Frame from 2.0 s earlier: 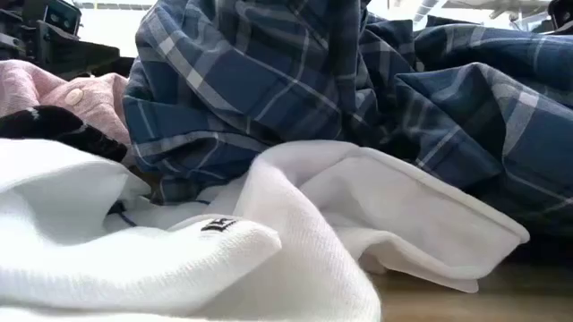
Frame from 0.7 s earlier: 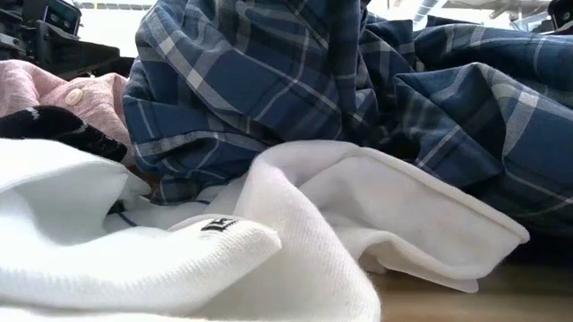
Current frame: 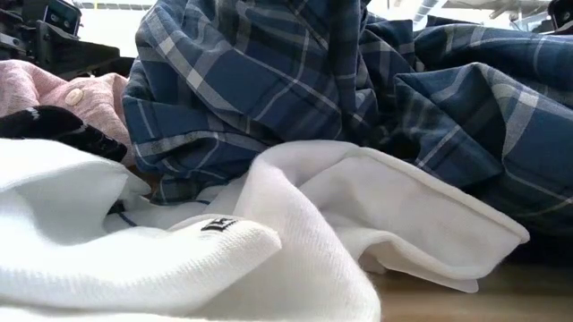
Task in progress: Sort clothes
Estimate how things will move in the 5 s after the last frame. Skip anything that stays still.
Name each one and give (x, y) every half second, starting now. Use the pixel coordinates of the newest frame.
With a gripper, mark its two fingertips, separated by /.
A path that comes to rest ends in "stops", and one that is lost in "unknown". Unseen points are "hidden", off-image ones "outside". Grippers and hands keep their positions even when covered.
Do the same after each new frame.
right gripper: outside outside outside outside outside outside (485, 22)/(506, 31) (507, 28)/(533, 27) outside (354, 18)/(376, 14) (350, 55)/(384, 56)

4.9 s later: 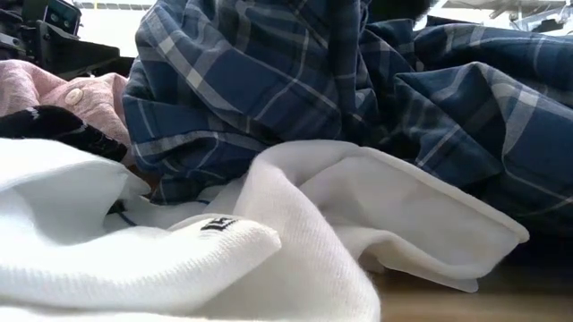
blue plaid shirt: (349, 103) (333, 116) (329, 109) (372, 57) (373, 24) (314, 7) (302, 9) (305, 15) (308, 21) (342, 40) (384, 63)
navy dotted garment: hidden hidden hidden (349, 125) (353, 114) (364, 105) (372, 101) (378, 99) (384, 97) (381, 104) (376, 112)
left gripper: (143, 63)/(119, 52) (143, 63)/(119, 52) (143, 63)/(119, 52) (143, 63)/(119, 52) (143, 63)/(119, 52) (143, 63)/(119, 52) (143, 61)/(120, 55) (143, 59)/(122, 60) (143, 57)/(123, 64) (135, 52)/(108, 64) (125, 47)/(88, 62)
right gripper: (354, 45)/(385, 45) (336, 94)/(381, 103) (349, 85)/(367, 89) (323, 14)/(337, 19) outside outside outside outside outside outside outside

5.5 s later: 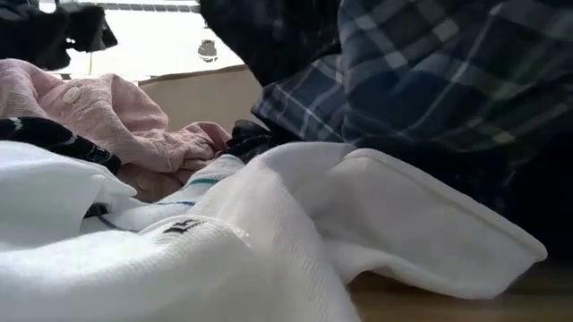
blue plaid shirt: (425, 85) (425, 78) (421, 77) (417, 78) (412, 79) (422, 73) (433, 68) (443, 63) (439, 55) (430, 55) (416, 57)
navy dotted garment: (372, 121) (372, 123) (374, 129) (377, 136) (381, 143) (384, 148) (386, 152) (389, 157) (394, 157) (416, 152) (416, 152)
left gripper: (116, 42)/(68, 61) (112, 32)/(71, 33) (165, 32)/(133, 36) (232, 35)/(210, 46) (300, 38)/(286, 55) (330, 44)/(315, 62) (360, 51)/(343, 69) (389, 58)/(372, 76) (412, 40)/(394, 61) (425, 13)/(412, 27) (419, 4)/(405, 15)

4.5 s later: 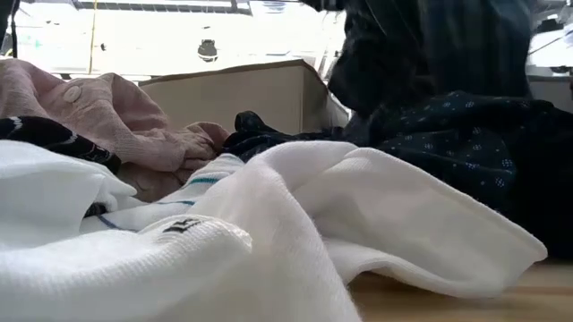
blue plaid shirt: (430, 55) (416, 57) (408, 57) (407, 55) (407, 59) (405, 62) (400, 65) (397, 68) (396, 66) (394, 65) (409, 68)
left gripper: (425, 13)/(412, 27) (419, 4)/(405, 15) (411, 0)/(398, 11) (407, 0)/(394, 11) (407, 6)/(394, 17) (406, 14)/(393, 25) (404, 20)/(392, 30) (400, 25)/(389, 35) (401, 23)/(389, 34) (403, 18)/(391, 29) outside
right gripper: outside outside outside outside (430, 13)/(441, 18) (423, 16)/(434, 21) (412, 21)/(423, 25) (402, 22)/(415, 27) (396, 20)/(409, 24) (391, 13)/(405, 17) (403, 16)/(416, 20)

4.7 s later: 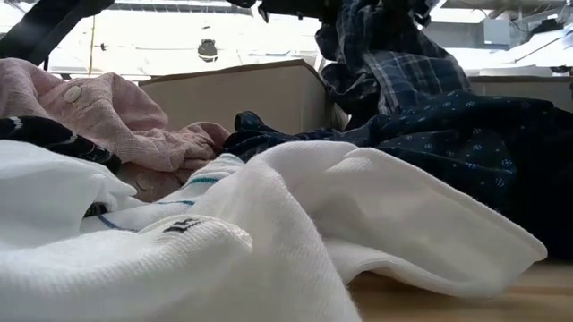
blue plaid shirt: (392, 66) (420, 69) (448, 72) (453, 99) (455, 101) (455, 101) (455, 101) (455, 101) (454, 100) (450, 93) (450, 91)
left gripper: (403, 16)/(391, 27) outside outside (358, 37)/(326, 44) (374, 103)/(362, 100) (375, 107)/(363, 107) (376, 112)/(365, 115) (366, 125)/(355, 126) (362, 120)/(352, 120) (383, 38)/(373, 41) (391, 14)/(381, 16)
right gripper: (389, 9)/(403, 13) (412, 20)/(424, 24) (434, 31)/(446, 34) (429, 94)/(442, 95) (434, 116)/(448, 116) (436, 111)/(452, 112) (439, 106)/(457, 107) (434, 99)/(454, 101) (428, 88)/(455, 88) (422, 56)/(467, 48) (414, 62)/(453, 56)

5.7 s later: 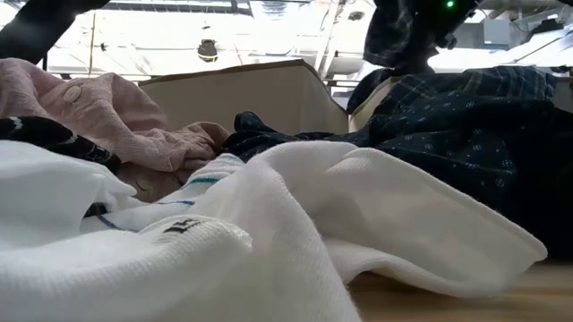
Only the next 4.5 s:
blue plaid shirt: (452, 89) (464, 96) (467, 100) (467, 102) (466, 91) (470, 90) (470, 91) (470, 90) (462, 78) (449, 61)
beige fabric bin: (242, 116) (242, 116) (242, 116) (242, 116) (247, 115) stops
left gripper: (398, 0)/(388, 0) (367, 7)/(330, 14) (353, 5)/(322, 20) (359, 62)/(325, 64) (386, 95)/(366, 100) (401, 99)/(390, 108) (400, 103)/(392, 110) (392, 104)/(386, 108) (398, 33)/(391, 38) (399, 3)/(390, 4)
right gripper: (401, 85)/(421, 88) (450, 93)/(464, 93) (450, 113)/(464, 113) (439, 112)/(454, 113) (434, 83)/(447, 86) (443, 82)/(454, 85) (439, 85)/(450, 87) (440, 83)/(452, 85) (462, 89)/(475, 90) (466, 70)/(479, 73)

